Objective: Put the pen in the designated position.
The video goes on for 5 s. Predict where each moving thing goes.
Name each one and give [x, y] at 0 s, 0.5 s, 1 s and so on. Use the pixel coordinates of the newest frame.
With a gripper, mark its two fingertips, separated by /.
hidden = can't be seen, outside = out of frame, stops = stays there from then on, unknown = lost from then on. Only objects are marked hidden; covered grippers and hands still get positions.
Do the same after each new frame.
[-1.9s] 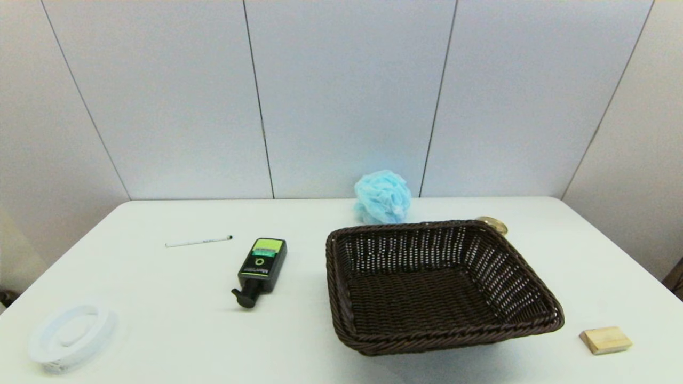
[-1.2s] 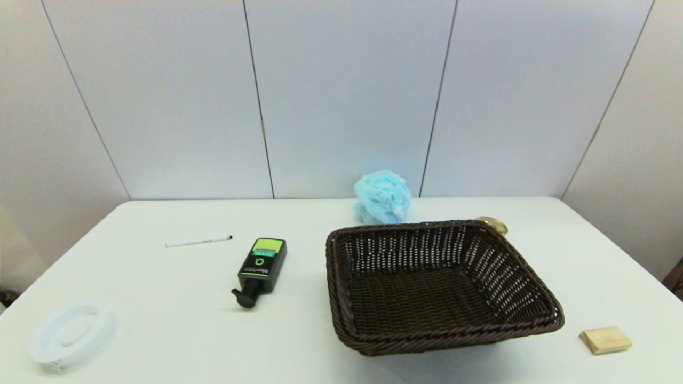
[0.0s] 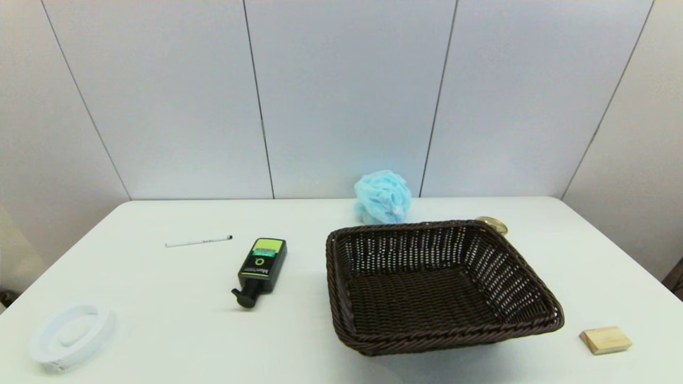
robot's left gripper: outside outside/[64, 265] [102, 144]/[157, 178] [110, 174]/[136, 209] [88, 200]/[108, 236] [145, 202]/[155, 238] [163, 223]/[158, 261] [183, 227]/[177, 262] [197, 226]/[194, 256] [198, 225]/[199, 253] [199, 231]/[199, 259]

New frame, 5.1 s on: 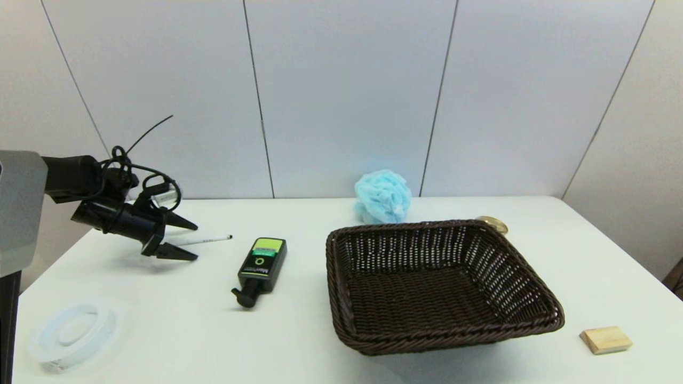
white pen with black tip: [198, 241] [198, 241] [198, 241] [198, 241] [200, 239] [213, 225] [238, 215] stops
robot's left gripper: [199, 232]/[199, 260] [199, 233]/[199, 261] [199, 233]/[199, 260] [199, 233]/[198, 260] [198, 236]/[198, 253] [197, 241]/[197, 241] [196, 236]/[196, 237] [196, 234]/[196, 235] [196, 225]/[196, 242] [199, 219]/[199, 243] [222, 217]/[222, 244]

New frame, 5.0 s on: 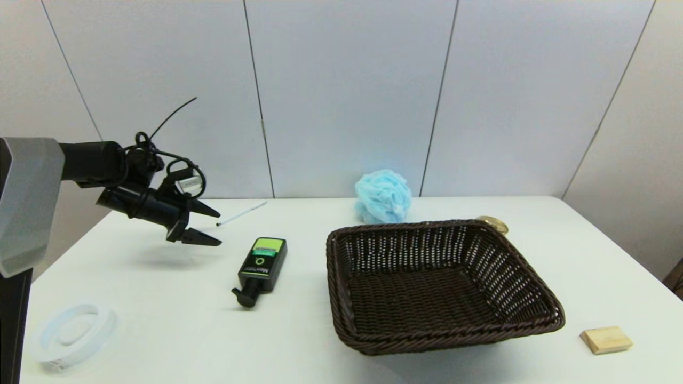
robot's left gripper: [222, 217]/[222, 244] [232, 207]/[239, 232] [226, 201]/[237, 223] [224, 204]/[237, 223] [223, 209]/[236, 228] [228, 214]/[240, 232] [227, 216]/[239, 234] [226, 218]/[238, 236] [224, 218]/[237, 237] [224, 220]/[237, 239] [225, 225]/[237, 244]

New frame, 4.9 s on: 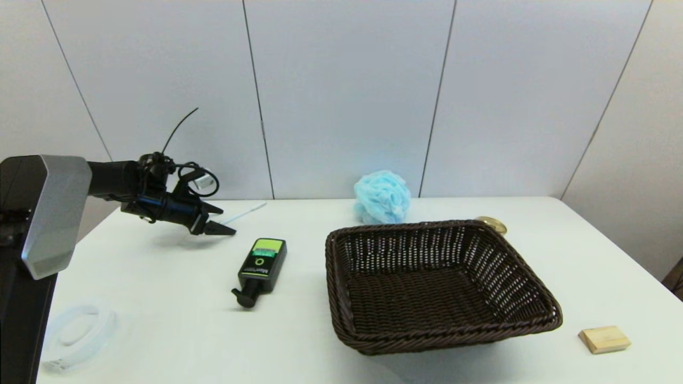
white pen with black tip: [241, 213] [241, 213] [241, 213] [241, 213] [241, 213] [243, 217] [243, 217] [241, 211] [237, 194] [239, 185] [244, 176]
robot's left gripper: [225, 225]/[237, 243] [225, 225]/[237, 244] [225, 226]/[236, 242] [228, 230]/[233, 238] [227, 229]/[233, 237] [229, 230]/[230, 232] [228, 227]/[229, 228] [225, 214]/[226, 215] [218, 198]/[219, 199] [217, 182]/[218, 183] [222, 175]/[224, 176]

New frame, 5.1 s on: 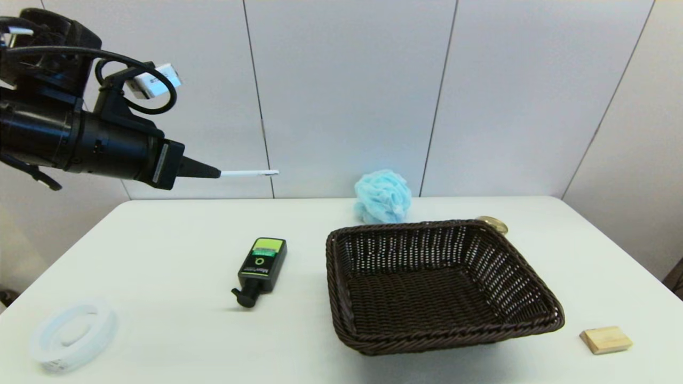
white pen with black tip: [244, 173] [219, 196] [212, 230] [236, 237] [265, 276] [266, 275] [286, 291] [296, 296] [300, 303] [299, 307] [308, 311]
robot's left gripper: [219, 173]/[222, 174] [194, 200]/[199, 201] [183, 239]/[188, 240] [209, 247]/[214, 247] [239, 292]/[244, 293] [250, 287]/[255, 288] [275, 302]/[280, 303] [286, 306]/[291, 307] [289, 321]/[294, 322] [290, 331]/[294, 332] [299, 331]/[304, 332]

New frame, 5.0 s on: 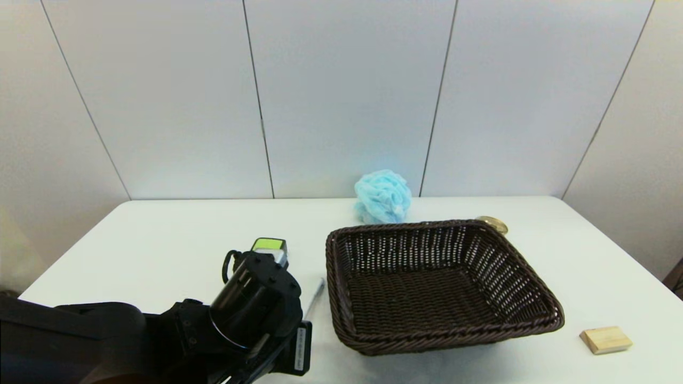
robot's left gripper: [299, 331]/[304, 332] [290, 332]/[315, 337] [275, 326]/[321, 336] [194, 315]/[253, 331] [131, 277]/[187, 310] [40, 345]/[108, 380] outside outside outside outside outside

